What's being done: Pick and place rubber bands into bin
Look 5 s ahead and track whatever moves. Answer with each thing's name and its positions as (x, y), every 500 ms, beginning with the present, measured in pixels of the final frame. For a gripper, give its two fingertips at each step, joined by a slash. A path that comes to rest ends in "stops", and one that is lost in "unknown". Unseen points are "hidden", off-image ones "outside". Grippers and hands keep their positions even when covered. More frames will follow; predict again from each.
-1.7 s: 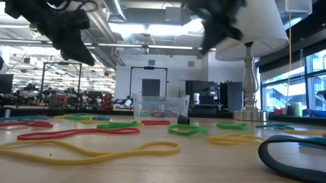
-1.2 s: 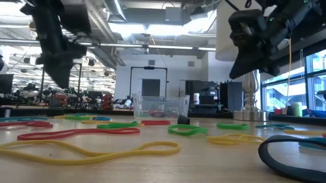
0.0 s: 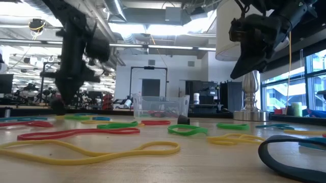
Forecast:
wide black rubber band: (58, 106) (56, 103) (51, 106) (45, 112) (62, 105) (112, 82) (149, 81) (153, 106) (149, 111) stops
robot's left gripper: (68, 105)/(68, 105) (76, 90)/(76, 90) (44, 103)/(52, 106) (37, 116)/(46, 118) (58, 109)/(58, 109) (122, 69)/(122, 69) (160, 78)/(160, 78) (149, 101)/(152, 101) (152, 97)/(157, 95) (157, 66)/(157, 66) (151, 53)/(151, 53)
robot's right gripper: (231, 77)/(231, 77) (231, 82)/(231, 82) (233, 83)/(233, 83) stops

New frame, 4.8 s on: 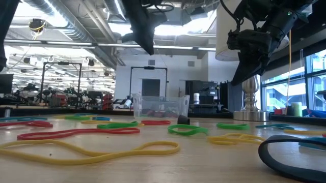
thin blue rubber band: (85, 115) (85, 115) (85, 115) (85, 115) (85, 115) (85, 115) (85, 115) (85, 115) (91, 103) (105, 79) (122, 59)
robot's left gripper: (152, 54)/(152, 54) (152, 50)/(152, 50) (145, 59)/(145, 59) (134, 78)/(134, 78) (109, 86)/(109, 86) (88, 97)/(89, 97) (71, 98)/(79, 100) (63, 118)/(75, 120) (67, 116)/(68, 116) (84, 79)/(84, 79) (125, 45)/(125, 45)
robot's right gripper: (232, 85)/(232, 85) (232, 85)/(232, 85) (245, 100)/(245, 101) (246, 100)/(246, 100) (240, 96)/(240, 96) (231, 89)/(231, 90) (229, 89)/(229, 89) (228, 88)/(228, 88) (228, 88)/(228, 88) (225, 86)/(225, 86) (225, 86)/(225, 86)

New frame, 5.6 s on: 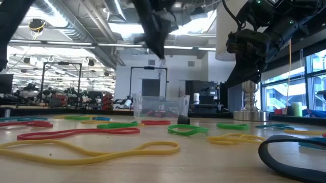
thin blue rubber band: (162, 69) (171, 98) (169, 111) stops
green rubber band: (232, 126) (232, 126) (232, 126) (232, 126) (232, 126) (232, 126) (232, 126) (233, 126) (230, 118) (203, 77) (168, 57)
robot's left gripper: (163, 60)/(163, 60) (173, 90)/(173, 90) (170, 95)/(174, 95) (161, 76)/(164, 75) (149, 58)/(149, 58) (107, 57)/(107, 57) (92, 60)/(92, 60) (90, 61)/(90, 61) (88, 63)/(88, 63) (89, 64)/(89, 64) (90, 65)/(90, 65)
robot's right gripper: (225, 86)/(225, 86) (226, 87)/(226, 87) (226, 87)/(226, 87) (226, 87)/(226, 87) (222, 83)/(222, 84) (204, 59)/(204, 59) (224, 90)/(225, 90) (239, 122)/(247, 121) (243, 127)/(244, 127) (205, 70)/(205, 70) (170, 52)/(170, 52)

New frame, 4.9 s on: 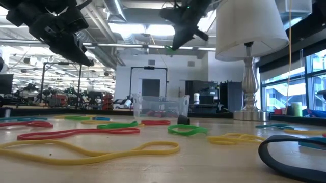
green rubber band: (170, 50) (158, 84) (157, 101) (156, 110) stops
yellow rubber band: (71, 117) (71, 117) (71, 117) (71, 117) (71, 117) (71, 117) (71, 117) (75, 113) (105, 88) (154, 73) (160, 106)
robot's left gripper: (90, 65)/(90, 65) (91, 67)/(91, 67) (91, 68)/(91, 68) (90, 67)/(90, 67) (91, 68)/(91, 67) (89, 85)/(93, 84) (69, 119)/(75, 119) (70, 118)/(70, 118) (103, 80)/(104, 80) (154, 62)/(154, 62) (159, 98)/(160, 98)
robot's right gripper: (173, 50)/(173, 50) (161, 85)/(161, 85) (161, 104)/(163, 104) (159, 96)/(164, 97) (163, 52)/(164, 52) (209, 50)/(210, 50) (233, 59)/(234, 60) (241, 55)/(240, 55) (259, 81)/(259, 81) (267, 93)/(267, 93) (264, 92)/(264, 92)

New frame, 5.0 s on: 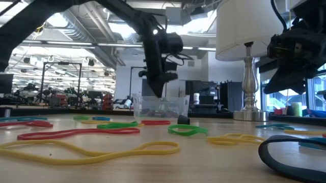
yellow rubber band: (160, 106) (151, 110) stops
wide black rubber band: (183, 120) (183, 120) (183, 120) (183, 120) (183, 120) (183, 120) (183, 121) (183, 115) (184, 85) (178, 80) (168, 93)
robot's left gripper: (159, 98)/(160, 98) (149, 101)/(151, 101) (152, 81)/(156, 81) (163, 67)/(163, 67) (151, 74)/(151, 74) (112, 57)/(112, 57) (98, 53)/(98, 53) (93, 52)/(93, 52) (96, 57)/(96, 57) (109, 65)/(109, 65) (112, 68)/(112, 68)
robot's right gripper: (264, 92)/(264, 92) (256, 92)/(256, 93) (256, 92)/(256, 92) (252, 87)/(252, 87) (241, 59)/(241, 59) (211, 64)/(211, 64) (181, 92)/(188, 92) (176, 126)/(195, 125) (182, 100)/(183, 100) (174, 61)/(174, 61) (166, 92)/(166, 92)

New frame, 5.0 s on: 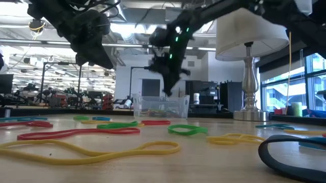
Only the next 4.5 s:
wide black rubber band: (168, 93) (170, 102) (172, 112) stops
red rubber band: (24, 124) (24, 124) (24, 124) (24, 124) (24, 124) (24, 124) (24, 124) (24, 124) (54, 118) (144, 79)
robot's left gripper: (112, 68)/(112, 68) (110, 68)/(110, 68) (107, 67)/(107, 67) (95, 68)/(95, 68) (82, 63)/(82, 63) (63, 84)/(63, 83) (34, 114)/(26, 119) (12, 126)/(2, 131) (51, 114)/(51, 114) (148, 59)/(148, 59)
robot's right gripper: (166, 92)/(166, 92) (169, 104)/(173, 103) (170, 86)/(175, 86) (180, 53)/(180, 53) (230, 61)/(230, 61) (269, 75)/(269, 75) (275, 74)/(274, 74) (275, 71)/(275, 72) (272, 68)/(272, 69) (266, 60)/(266, 61)

